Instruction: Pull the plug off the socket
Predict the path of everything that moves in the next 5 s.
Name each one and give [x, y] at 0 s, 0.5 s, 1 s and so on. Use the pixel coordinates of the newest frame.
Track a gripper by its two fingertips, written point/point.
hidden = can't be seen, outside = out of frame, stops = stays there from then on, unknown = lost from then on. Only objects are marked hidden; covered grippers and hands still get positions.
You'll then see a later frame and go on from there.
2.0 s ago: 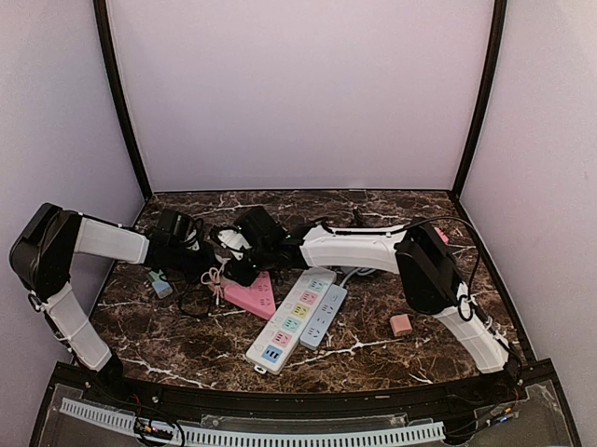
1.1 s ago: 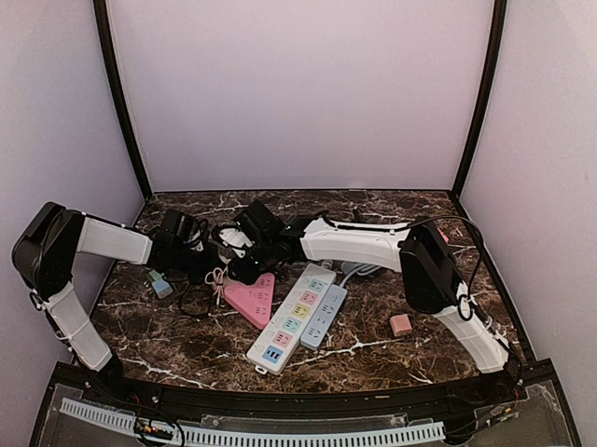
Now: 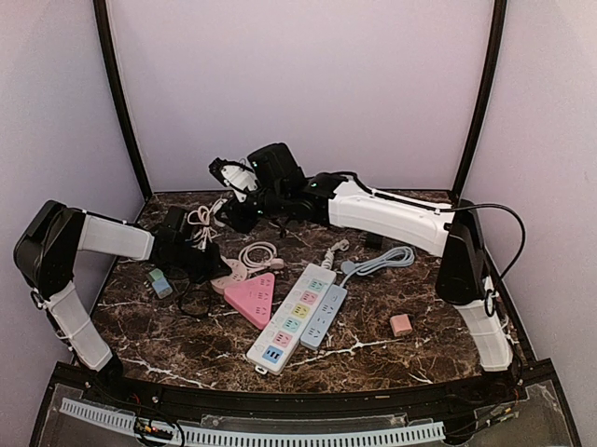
white charger with pink cable: [221, 218] [285, 210] [306, 234] [309, 242] [307, 243] [310, 243] [309, 242] [309, 242] [309, 242] hidden hidden
robot's left gripper: [229, 274]/[229, 274] [234, 273]/[235, 272] [240, 255]/[243, 253] [202, 261]/[207, 258] [200, 257]/[206, 252] [200, 259]/[207, 253] [200, 264]/[212, 254] [207, 269]/[218, 256] [211, 266]/[217, 255] [212, 258]/[218, 251] [220, 257]/[227, 253]
robot's right gripper: [219, 215]/[230, 205] [279, 204]/[292, 200] [302, 232]/[315, 229] [305, 241]/[317, 238] [301, 239]/[318, 235] [304, 242]/[324, 237] [286, 235]/[300, 232] [243, 254]/[252, 253] [238, 269]/[244, 269] [236, 272]/[240, 272] [235, 273]/[238, 273]

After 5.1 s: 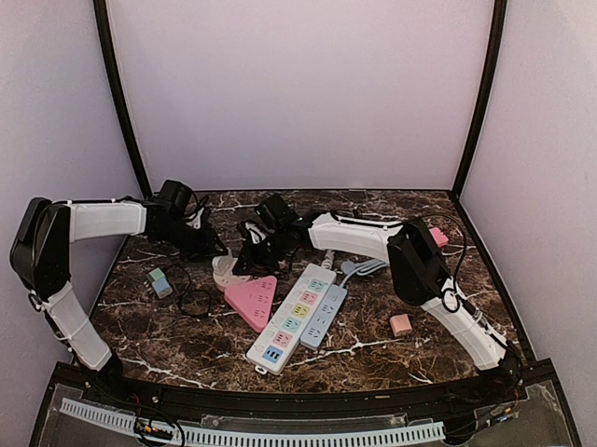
white square plug adapter: [222, 262] [221, 263] [219, 261] [219, 259] [219, 258] [226, 256] [225, 241] [214, 229] [223, 219] [237, 217] [232, 224]
robot's left gripper: [220, 256]/[227, 253] [221, 255]/[229, 255] [215, 262]/[222, 262] [219, 262]/[224, 262] [219, 259]/[224, 259] [223, 265]/[228, 264] [231, 246]/[235, 244] [206, 231]/[210, 229] [227, 217]/[230, 214] [236, 220]/[239, 217] [229, 227]/[232, 224]
robot's right gripper: [235, 273]/[238, 274] [232, 273]/[235, 273] [231, 272]/[233, 273] [232, 272]/[233, 272] [231, 269]/[232, 269] [235, 271]/[235, 271] [236, 270]/[236, 270] [244, 255]/[248, 256] [289, 199]/[304, 201] [336, 208]/[353, 210] [337, 211]/[355, 213]

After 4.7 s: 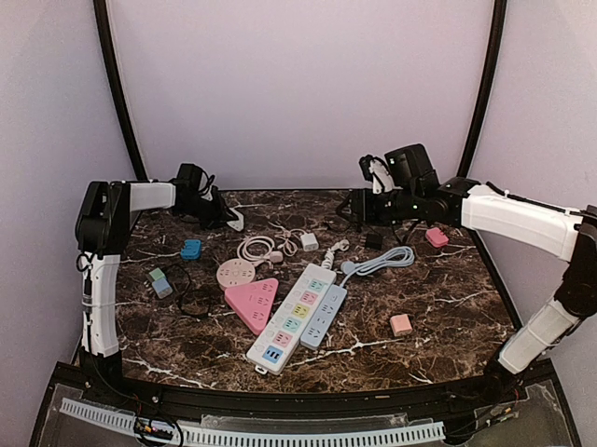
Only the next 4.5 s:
robot's left gripper: [234, 222]/[236, 219] [226, 230]/[233, 224] [214, 229]/[236, 215] [211, 209]/[239, 201] [176, 216]/[207, 212] [139, 220]/[172, 217] [134, 228]/[166, 225] stops
robot's right gripper: [338, 211]/[355, 213] [337, 211]/[355, 213] [331, 210]/[363, 213] [354, 209]/[387, 212] [404, 210]/[438, 214] [426, 206]/[459, 209] [452, 210]/[483, 217] [439, 223]/[470, 222] stops

